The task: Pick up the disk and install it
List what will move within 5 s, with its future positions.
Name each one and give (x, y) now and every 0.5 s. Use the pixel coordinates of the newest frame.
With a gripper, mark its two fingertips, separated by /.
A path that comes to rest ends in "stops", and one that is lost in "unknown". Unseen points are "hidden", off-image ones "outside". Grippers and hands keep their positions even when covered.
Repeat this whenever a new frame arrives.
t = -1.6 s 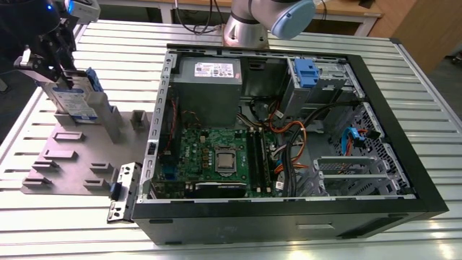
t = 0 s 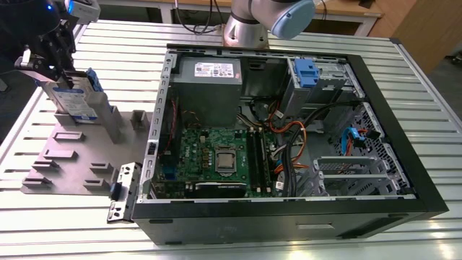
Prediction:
hard disk in blue caddy: (78, 100) (78, 99) (78, 99) (77, 98) (77, 97) (76, 96) (76, 95) (76, 95) (75, 93) (73, 91) (71, 87)
gripper: (75, 81)/(70, 90) (75, 81)/(70, 90) (75, 81)/(70, 90) (75, 80)/(70, 89) (74, 79)/(69, 88) (73, 77)/(68, 86) (73, 76)/(68, 85) (73, 76)/(68, 85) (72, 75)/(67, 84) (70, 72)/(65, 81) (68, 68)/(63, 77)

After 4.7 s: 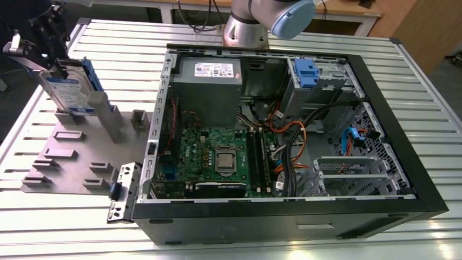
hard disk in blue caddy: (73, 90) (69, 85) (66, 79) (62, 73) (56, 63) (52, 56) (49, 51) (46, 47) (44, 43) (42, 40) (40, 36)
gripper: (70, 71)/(64, 80) (67, 66)/(61, 75) (63, 59)/(57, 68) (58, 50)/(51, 59) (52, 41)/(45, 50) (48, 33)/(41, 42) (44, 26)/(36, 35) (39, 17)/(31, 26) (37, 13)/(28, 22) (36, 12)/(28, 21) (34, 8)/(25, 17)

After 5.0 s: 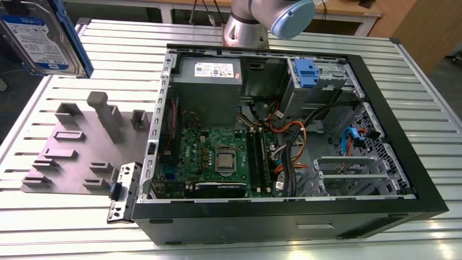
hard disk in blue caddy: (40, 36) (37, 31) (34, 26) (31, 21) (30, 18) (31, 18) (32, 18) (33, 18) (34, 18) stops
gripper: (34, 8)/(25, 17) (30, 3)/(22, 11) outside/(16, 2) outside outside outside outside outside outside stops

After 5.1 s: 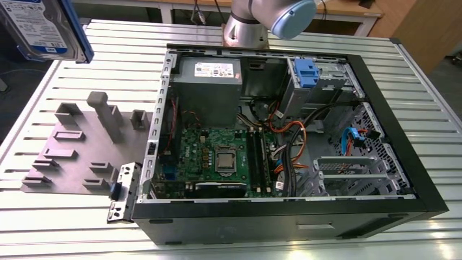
hard disk in blue caddy: (38, 18) (39, 18) (41, 18) (43, 18) (45, 18) (47, 19) (49, 19) (51, 19) (53, 19) stops

